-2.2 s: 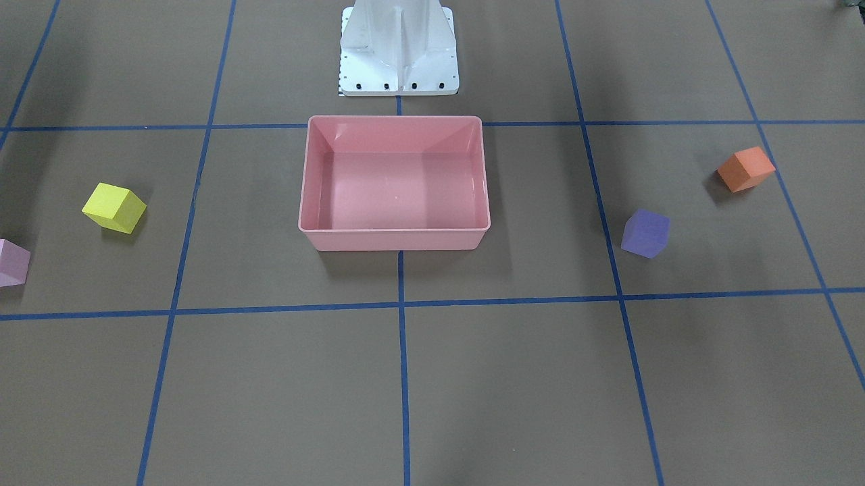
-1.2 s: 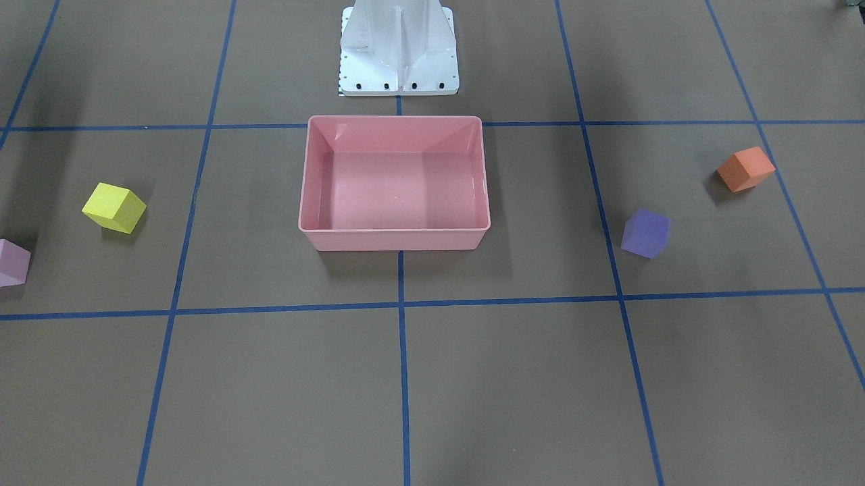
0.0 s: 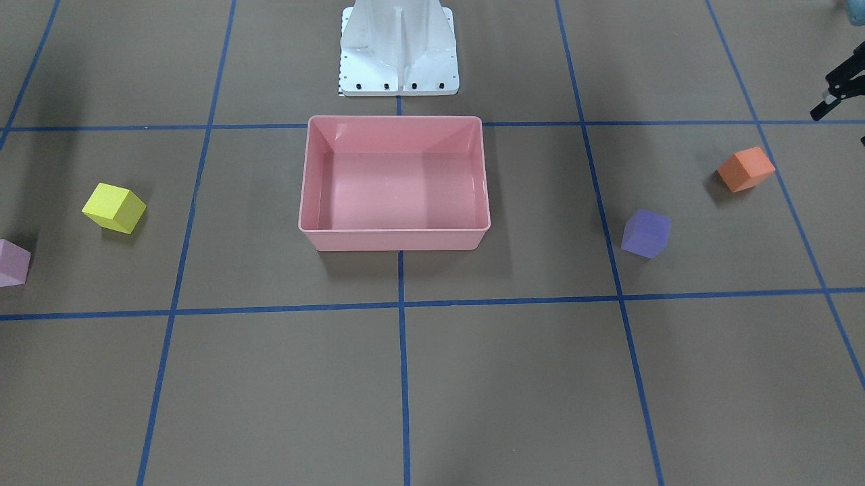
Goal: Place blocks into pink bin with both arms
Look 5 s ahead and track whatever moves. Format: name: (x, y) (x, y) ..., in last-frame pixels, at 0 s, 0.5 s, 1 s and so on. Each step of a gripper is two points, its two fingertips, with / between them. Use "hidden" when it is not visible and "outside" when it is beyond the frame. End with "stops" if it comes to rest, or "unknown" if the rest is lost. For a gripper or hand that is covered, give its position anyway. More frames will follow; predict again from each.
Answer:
purple block: (646, 232) (646, 232) (646, 232) (646, 232) (638, 233) (605, 217) (563, 201) (497, 197) (431, 192) (414, 190) (414, 190)
robot's left gripper: (860, 145)/(812, 120) (781, 172)/(734, 155) (707, 206)/(660, 191) (675, 230)/(631, 216) (660, 234)/(620, 220) (634, 227)/(607, 216) (570, 195)/(540, 185) (468, 167)/(437, 158) (476, 169)/(426, 155) (548, 174)/(498, 158) (559, 176)/(509, 160)
robot's right gripper: outside outside outside outside outside outside outside outside outside (62, 164)/(10, 193) (97, 185)/(50, 192)

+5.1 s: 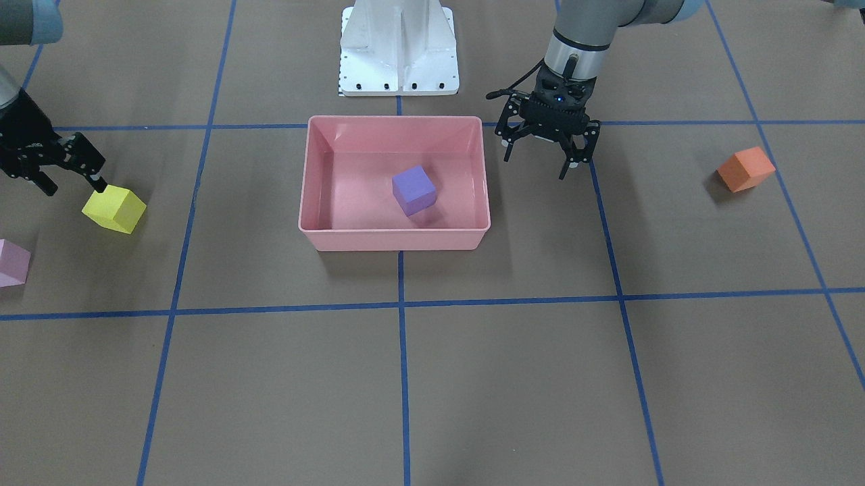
yellow block: (114, 208) (114, 208) (114, 208) (117, 208) (124, 209) (131, 210) (194, 199) (270, 186) (300, 181) (331, 177) (342, 175)
robot's left gripper: (559, 176)/(509, 160) (558, 177)/(508, 160) (557, 177)/(507, 161) (558, 178)/(508, 161) (559, 178)/(510, 162) (574, 180)/(524, 162) (667, 191)/(616, 168) (745, 173)/(694, 152) (800, 147)/(749, 134) (812, 140)/(768, 135) (813, 135)/(775, 138)
robot's right gripper: (104, 191)/(58, 194) (122, 203)/(78, 198) (127, 204)/(85, 197) (136, 204)/(93, 197) (136, 205)/(99, 201) (141, 205)/(111, 205) (216, 200)/(186, 207) (295, 173)/(262, 179) (365, 149)/(329, 152) (364, 150)/(309, 150) (310, 164)/(248, 171)

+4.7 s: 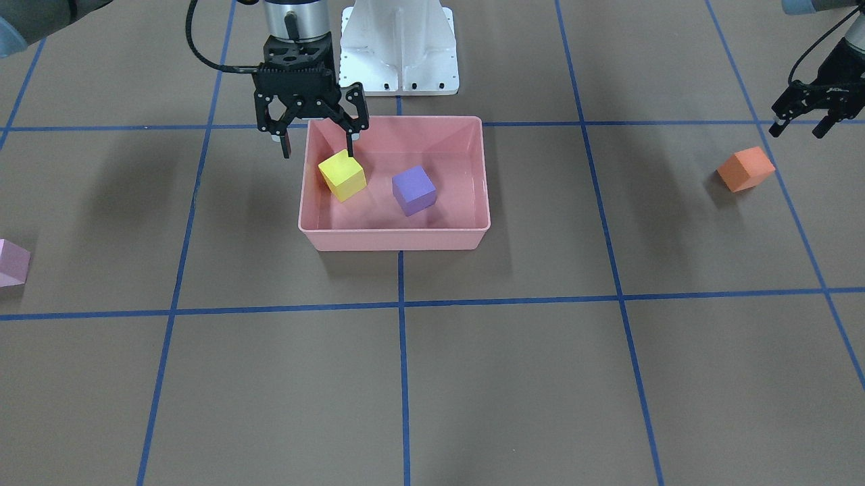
orange block: (745, 170) (745, 170) (745, 170) (745, 170) (742, 170) (721, 172) (700, 174) (623, 169) (517, 161) (454, 168) (441, 192)
robot's left gripper: (815, 137)/(774, 135) (807, 136)/(770, 139) (784, 144)/(747, 146) (771, 161)/(734, 163) (762, 165)/(725, 165) (754, 171)/(727, 171) (723, 179)/(695, 175) (662, 174)/(630, 170) (542, 161)/(508, 156) (456, 158)/(415, 152) (454, 155)/(402, 148)
robot's right gripper: (348, 155)/(290, 157) (282, 171)/(219, 182) (193, 186)/(125, 204) (143, 192)/(72, 212) (123, 197)/(52, 216) (87, 204)/(13, 227) (24, 212)/outside outside outside outside outside

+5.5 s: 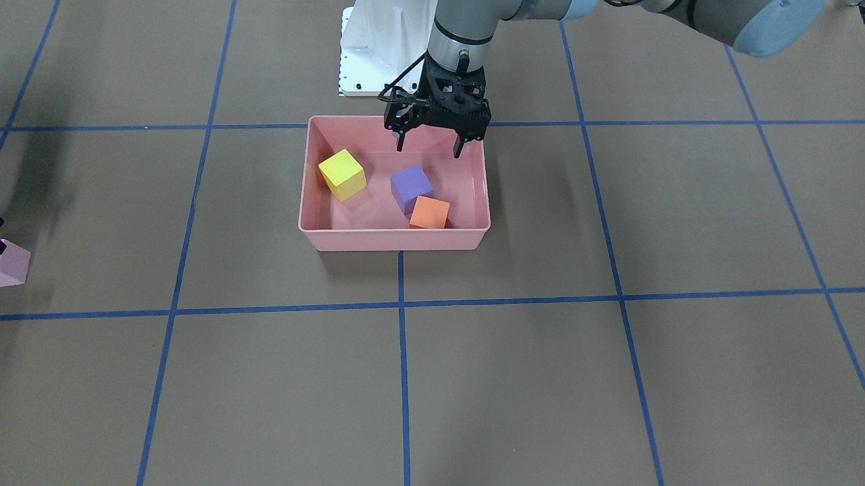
light pink block: (8, 263) (8, 263) (18, 260) (30, 256) (73, 242) (161, 213) (249, 184) (322, 199) (361, 209) (372, 203) (372, 203)
robot's left gripper: (454, 154)/(402, 148) (454, 155)/(403, 148) (459, 157)/(407, 150) (537, 174)/(484, 162) (660, 178)/(605, 163) (816, 162)/(756, 149) (861, 151)/(800, 140) (861, 152)/(801, 141) (862, 155)/(803, 146) outside/(807, 148) outside/(834, 145)
robot's right gripper: (1, 253)/outside (11, 254)/outside (23, 259)/outside (39, 262)/(5, 270) (75, 234)/(39, 243) (147, 213)/(112, 220) (266, 184)/(231, 186) (346, 179)/(311, 179) (341, 196)/(287, 194) (261, 225)/(198, 231) (126, 256)/(54, 272)

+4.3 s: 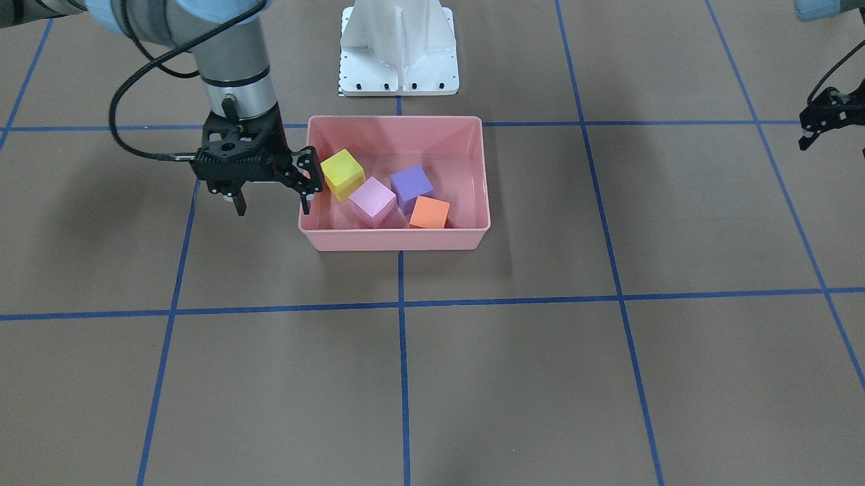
robot's left gripper: (863, 156)/(804, 147) outside/(822, 149) outside/(853, 134) outside outside stops
robot's right gripper: (307, 211)/(249, 212) (193, 245)/(124, 256) (38, 260)/outside outside outside outside outside outside stops

